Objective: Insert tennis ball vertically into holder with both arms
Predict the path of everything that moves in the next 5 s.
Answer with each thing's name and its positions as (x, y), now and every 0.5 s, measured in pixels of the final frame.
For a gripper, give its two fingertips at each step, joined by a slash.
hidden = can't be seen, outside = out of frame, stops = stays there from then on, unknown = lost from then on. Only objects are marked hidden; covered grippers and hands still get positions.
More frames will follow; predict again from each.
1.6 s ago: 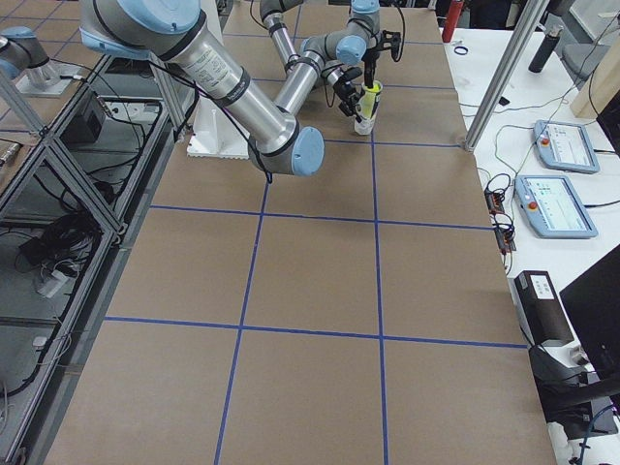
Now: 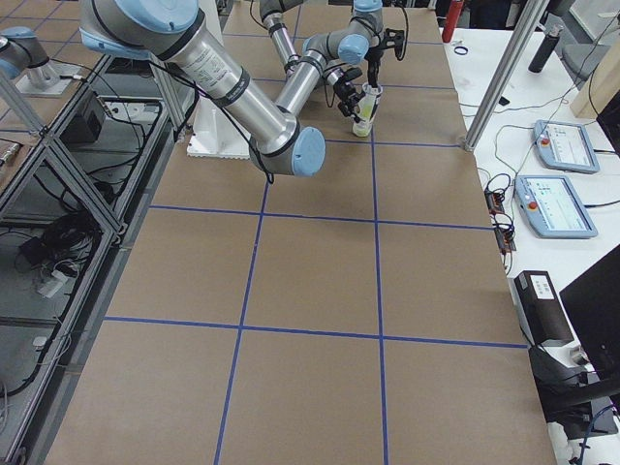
robot's left gripper: (371, 115)/(358, 122) (371, 113)/(357, 122) (370, 114)/(356, 122) (369, 114)/(355, 122) (368, 115)/(354, 123) (367, 114)/(352, 122) (365, 112)/(351, 119) (360, 102)/(346, 110) (346, 80)/(331, 86) (338, 64)/(323, 70) (361, 35)/(350, 41)
robot's right gripper: (377, 68)/(375, 87) (378, 67)/(376, 87) (379, 67)/(377, 87) (380, 68)/(378, 88) (386, 63)/(383, 84) (392, 61)/(390, 82) (397, 66)/(396, 89) (400, 71)/(399, 95) (400, 80)/(400, 104) (403, 109)/(405, 135) (401, 167)/(407, 193)

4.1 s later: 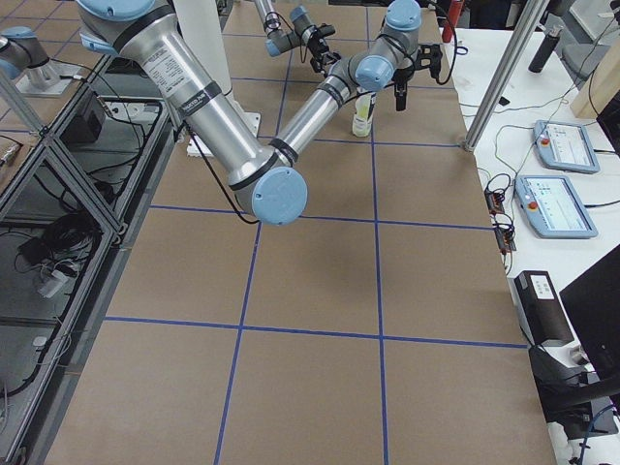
robot's left gripper: (342, 74)/(328, 80) (343, 60)/(328, 66) (364, 26)/(354, 32) (367, 19)/(359, 25) (370, 3)/(364, 11) outside/(359, 4) outside/(358, 2) outside/(356, 2) stops
robot's right gripper: (400, 85)/(400, 109) (403, 123)/(406, 149) (398, 182)/(405, 209) (383, 223)/(390, 252) (366, 257)/(372, 288) (358, 276)/(363, 308) (362, 276)/(367, 308) (357, 281)/(360, 315) (352, 277)/(352, 310) stops

